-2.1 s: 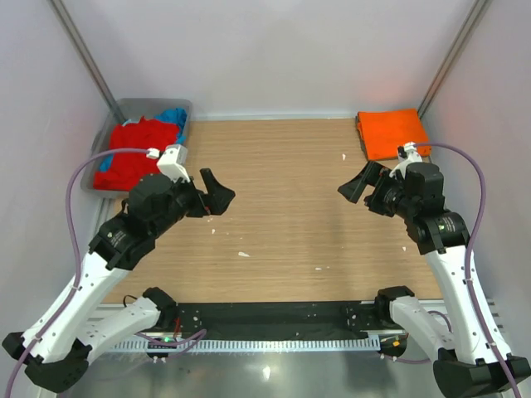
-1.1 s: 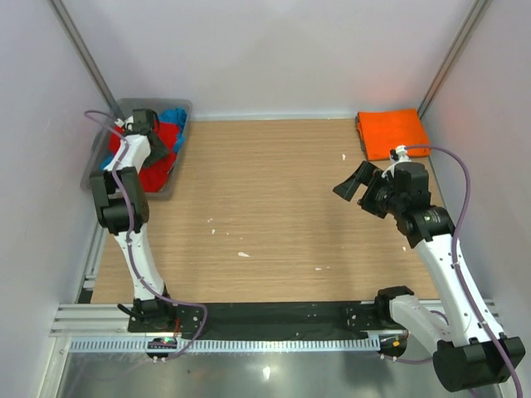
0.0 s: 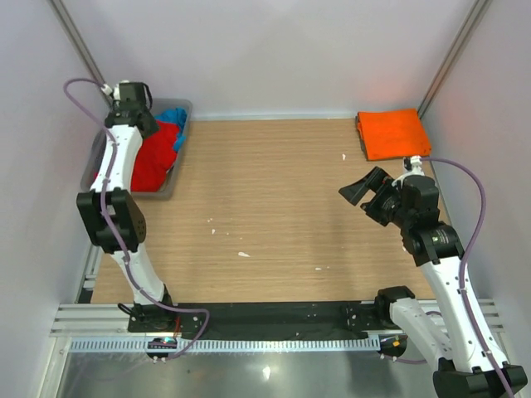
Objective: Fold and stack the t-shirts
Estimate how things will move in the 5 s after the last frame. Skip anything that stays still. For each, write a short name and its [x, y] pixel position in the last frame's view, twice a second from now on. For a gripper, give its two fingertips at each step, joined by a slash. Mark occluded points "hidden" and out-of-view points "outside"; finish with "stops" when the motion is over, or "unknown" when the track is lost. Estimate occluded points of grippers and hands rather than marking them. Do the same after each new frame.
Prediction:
red t-shirt: [143, 154] [141, 154] [151, 133] [206, 151] [285, 237] [285, 237] [285, 237] [285, 237] [285, 237] [281, 223] [281, 187]
robot's left gripper: [144, 135]/[152, 131] [158, 157]/[158, 157] [152, 120]/[152, 120] [172, 60]/[172, 60] [220, 242]/[230, 235] [231, 250]/[246, 245] [232, 249]/[248, 245] [232, 250]/[247, 246] [234, 249]/[249, 244] [245, 232]/[245, 232] [243, 163]/[243, 163]
robot's right gripper: [342, 190]/[361, 204] [339, 193]/[358, 208] [339, 193]/[358, 208] [346, 192]/[366, 206] [346, 216]/[365, 231] [331, 250]/[342, 258] [316, 264]/[327, 271] [312, 267]/[321, 274] [310, 266]/[315, 269] [321, 211]/[321, 211] [374, 148]/[374, 148]

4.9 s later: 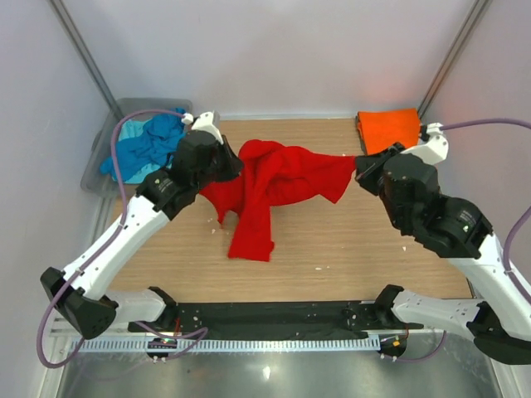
red t-shirt: [270, 185] [313, 195] [313, 201] [312, 207] [312, 212] [310, 212] [308, 212] [308, 211] [304, 201] [273, 157] [285, 151]
robot's left gripper: [243, 163]/[243, 163] [242, 158]/[242, 158] [274, 162]/[286, 163] [258, 232]/[267, 236] [276, 253]/[286, 258] [278, 259]/[287, 264] [280, 261]/[283, 262] [277, 261]/[277, 261] [228, 184]/[228, 184] [171, 117]/[171, 117] [160, 87]/[160, 87]
robot's right gripper: [359, 158]/[359, 158] [416, 141]/[416, 141] [396, 177]/[396, 177] [391, 181]/[391, 181] [388, 184]/[388, 184] [385, 186]/[385, 186] [384, 187]/[384, 187] [382, 188]/[382, 188] [378, 135]/[378, 135] [414, 88]/[414, 88] [429, 61]/[429, 61]

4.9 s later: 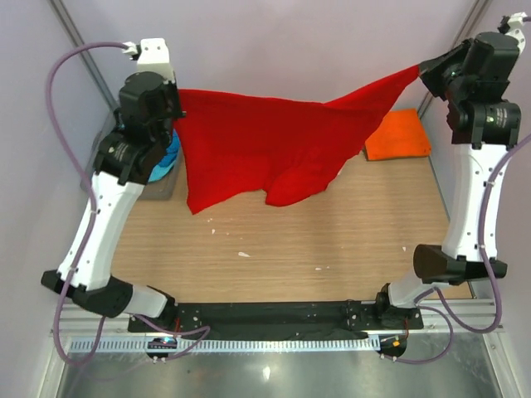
red t-shirt: [275, 141] [312, 180] [327, 264] [296, 252] [277, 223] [276, 212] [276, 212] [277, 219] [277, 225] stops
robot's left gripper: [168, 91]/[168, 91] [98, 108]/[98, 108] [112, 126]/[112, 126] [204, 156]/[204, 156] [194, 151]/[194, 151] [189, 138]/[189, 138] [192, 140]/[192, 140] [184, 147]/[184, 147] [189, 160]/[189, 160] [185, 172]/[185, 172] [185, 176]/[185, 176]
robot's right gripper: [424, 64]/[424, 64] outside outside [363, 110]/[363, 110] [333, 110]/[333, 110] [338, 104]/[338, 104] [358, 120]/[358, 120] [358, 161]/[358, 161] [365, 177]/[365, 177] [360, 206]/[360, 206] [354, 208]/[354, 208]

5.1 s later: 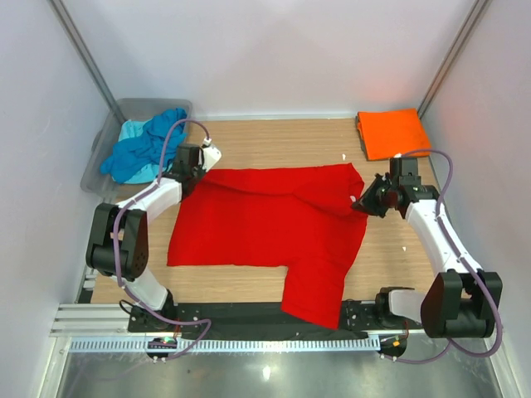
red t-shirt: [277, 228] [277, 228] [277, 228] [279, 228] [290, 229] stops
robot's left gripper: [184, 177]/[184, 177] [184, 182]/[185, 183] [185, 173]/[190, 177] [224, 176]/[233, 178] [233, 189]/[243, 189] [227, 173]/[235, 171] [210, 177]/[218, 175] [205, 181]/[212, 179] stops
robot's right gripper: [354, 207]/[354, 207] [350, 226]/[350, 226] [352, 225]/[358, 230] [354, 226]/[358, 229] [378, 223]/[381, 226] [384, 170]/[392, 175] [359, 168]/[368, 170] [362, 165]/[369, 166] [363, 157]/[369, 158] [360, 162]/[367, 163] [366, 164]/[366, 164]

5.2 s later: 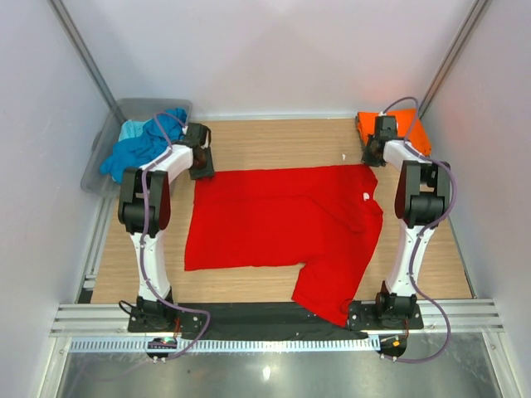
robot's left gripper: [202, 179]/[210, 178] [202, 179]/[209, 177] [203, 179]/[211, 177] [202, 160]/[212, 159] [199, 178]/[208, 177] stops
robot's right gripper: [368, 164]/[368, 164] [369, 164]/[369, 164] [370, 163]/[374, 165] [342, 169]/[346, 170] [333, 224]/[337, 223] [338, 220]/[341, 219] [337, 216]/[339, 216] [337, 214]/[340, 214] [337, 214]/[337, 214] [340, 211]/[343, 210] [344, 210]/[350, 209]

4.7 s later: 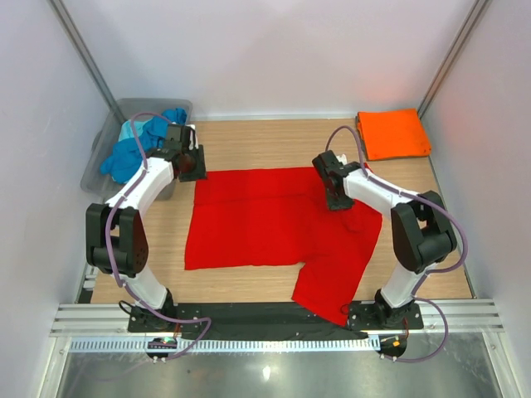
robot's right gripper: [339, 209]/[345, 209] [345, 211]/[351, 210] [349, 213]/[349, 213] [355, 193]/[356, 193] [344, 217]/[355, 217] [349, 218]/[352, 218] [358, 200]/[358, 200] [358, 185]/[358, 185] [357, 175]/[363, 175] [346, 205]/[351, 205] [343, 205]/[349, 205]

